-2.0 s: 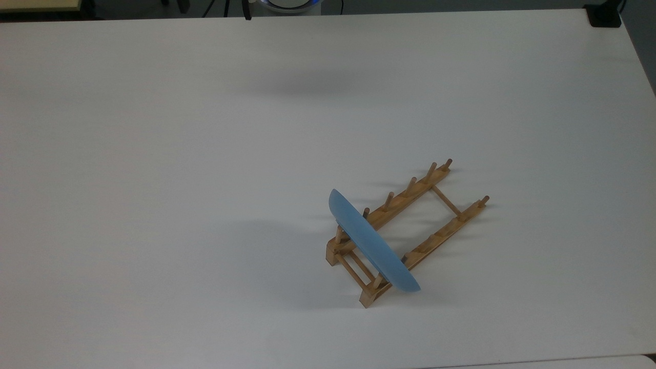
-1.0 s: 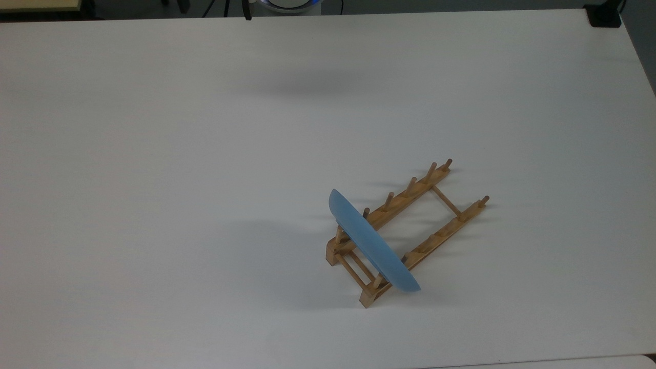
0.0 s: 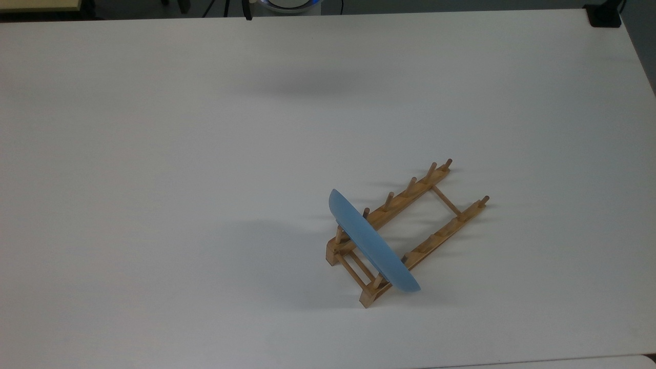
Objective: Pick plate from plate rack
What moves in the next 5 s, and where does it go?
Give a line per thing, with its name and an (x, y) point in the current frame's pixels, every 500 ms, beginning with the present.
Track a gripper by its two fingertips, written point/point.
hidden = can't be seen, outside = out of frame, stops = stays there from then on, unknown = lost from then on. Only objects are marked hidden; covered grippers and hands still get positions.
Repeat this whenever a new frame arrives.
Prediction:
gripper: (189, 11)/(248, 18) (189, 12)/(248, 18) (186, 14)/(247, 14) (160, 10)/(224, 8) (180, 48)/(249, 50) (257, 136)/(321, 146) (288, 177)/(349, 191) (306, 189)/(364, 201) (314, 197)/(360, 206) (324, 210)/(352, 216) (333, 215)/(341, 217)

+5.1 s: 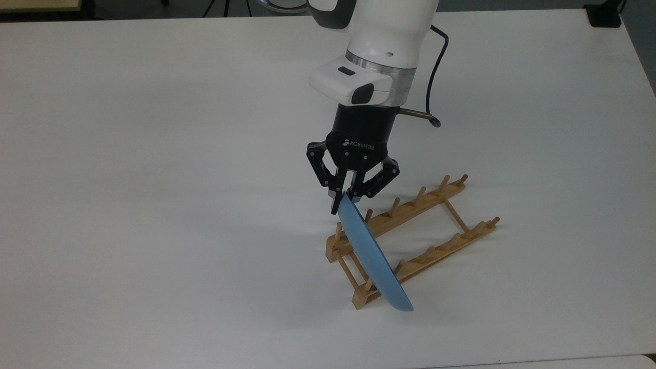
blue plate: (374, 253) (376, 249) (341, 224) (294, 149) (249, 87) (227, 80) (229, 95) (231, 109) (230, 115) stops
gripper: (334, 215)/(340, 216) (332, 207)/(338, 208) (295, 175)/(301, 176) (247, 106)/(253, 106) (194, 68)/(199, 67) (176, 70)/(180, 69) (188, 98)/(192, 96) (185, 108)/(190, 107) (178, 122)/(194, 118) (153, 114)/(195, 105) (147, 67)/(193, 69)

